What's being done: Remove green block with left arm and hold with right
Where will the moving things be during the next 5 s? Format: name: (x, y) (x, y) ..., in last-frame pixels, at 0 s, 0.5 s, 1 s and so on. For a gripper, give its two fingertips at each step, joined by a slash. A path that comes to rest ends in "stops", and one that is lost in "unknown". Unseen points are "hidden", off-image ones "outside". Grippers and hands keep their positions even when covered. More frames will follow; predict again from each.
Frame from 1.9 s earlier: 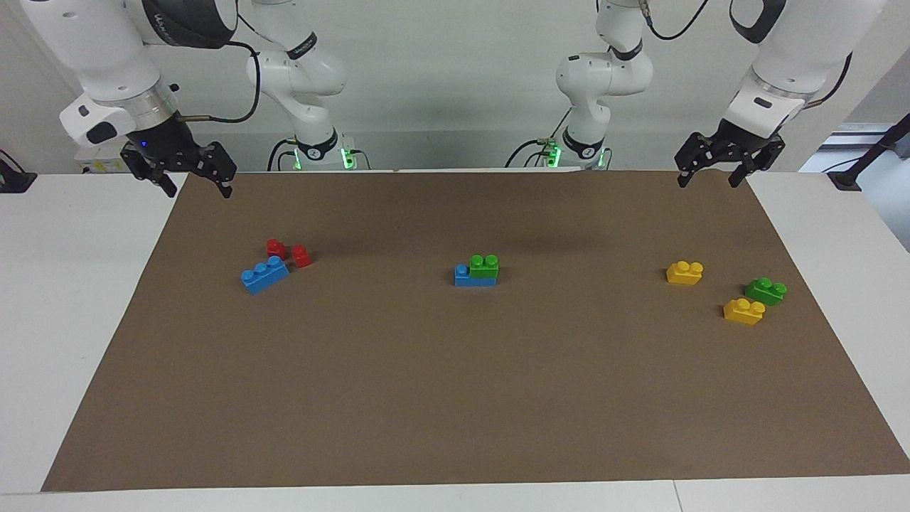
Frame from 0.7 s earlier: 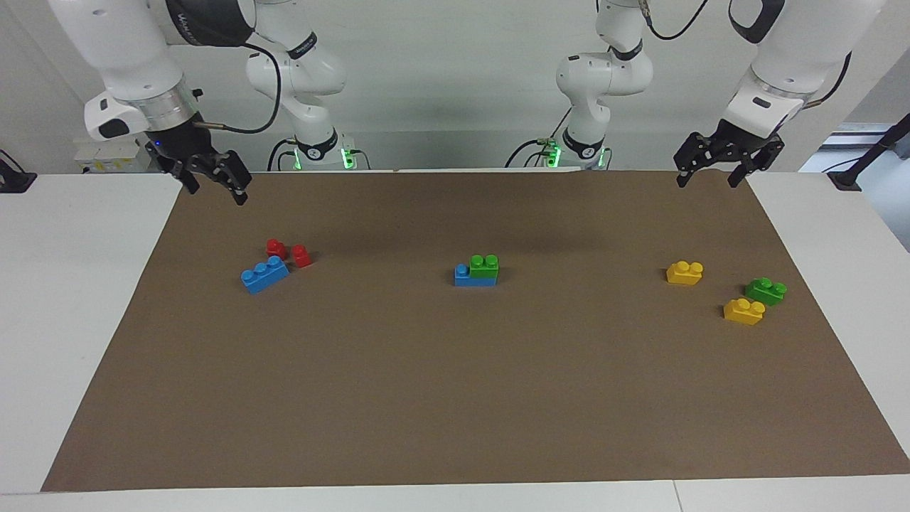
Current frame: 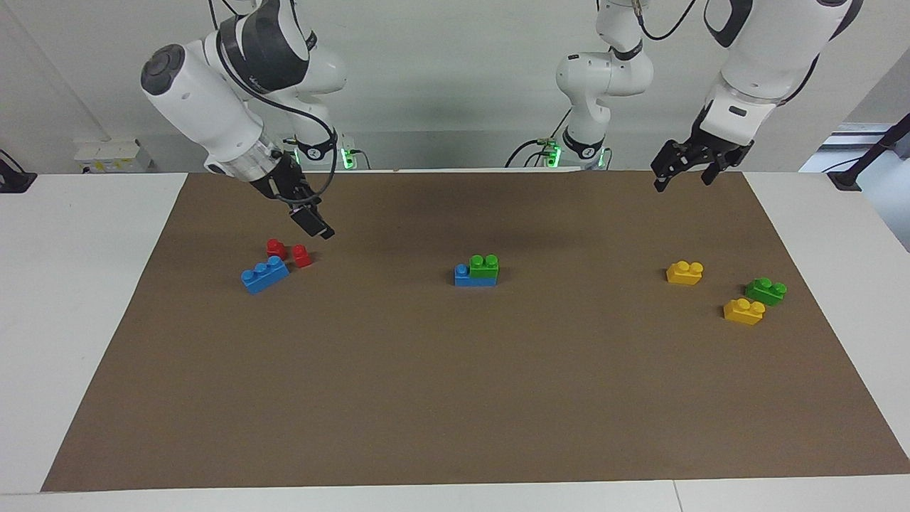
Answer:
robot's left gripper: (665, 187)/(709, 181) (623, 191)/(654, 171) (592, 198)/(604, 170) (557, 208)/(552, 179) (531, 234)/(521, 203) (516, 259)/(505, 229) (504, 267)/(492, 237) (497, 274)/(485, 244) (491, 282)/(481, 253) (486, 277)/(482, 263) (484, 275)/(482, 264)
robot's right gripper: (315, 203)/(328, 233) (371, 223)/(376, 256) (409, 230)/(412, 262) (434, 237)/(434, 269) (442, 251)/(441, 281) (455, 257)/(455, 285) (462, 260)/(462, 288) (464, 268)/(463, 286) stops

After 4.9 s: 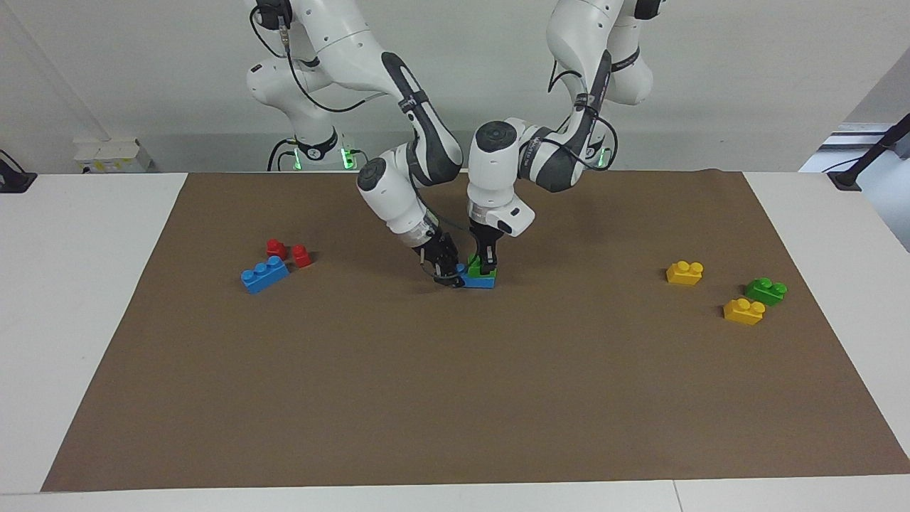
green block: (482, 267) (497, 248) (555, 235) (628, 235) (665, 262) (676, 297) (678, 318) stops
long blue block: (473, 277) (473, 277) (419, 279) (340, 288) (306, 294) stops
robot's left gripper: (484, 275)/(482, 264) (497, 257)/(494, 246) (552, 243)/(550, 230) (638, 242)/(637, 229) (679, 266)/(679, 254) (684, 307)/(685, 296) (683, 327)/(684, 315) (686, 333)/(690, 311) (695, 337)/(705, 309) (704, 312)/(726, 288) (706, 257)/(745, 245)
robot's right gripper: (463, 275)/(462, 285) (463, 275)/(463, 285) (416, 280)/(416, 292) (315, 291)/(316, 302) (294, 297)/(294, 309) (290, 297)/(290, 309) (285, 287)/(285, 316) (262, 252)/(278, 276) (231, 211)/(270, 221) (198, 193)/(248, 194) (197, 196)/(247, 198)

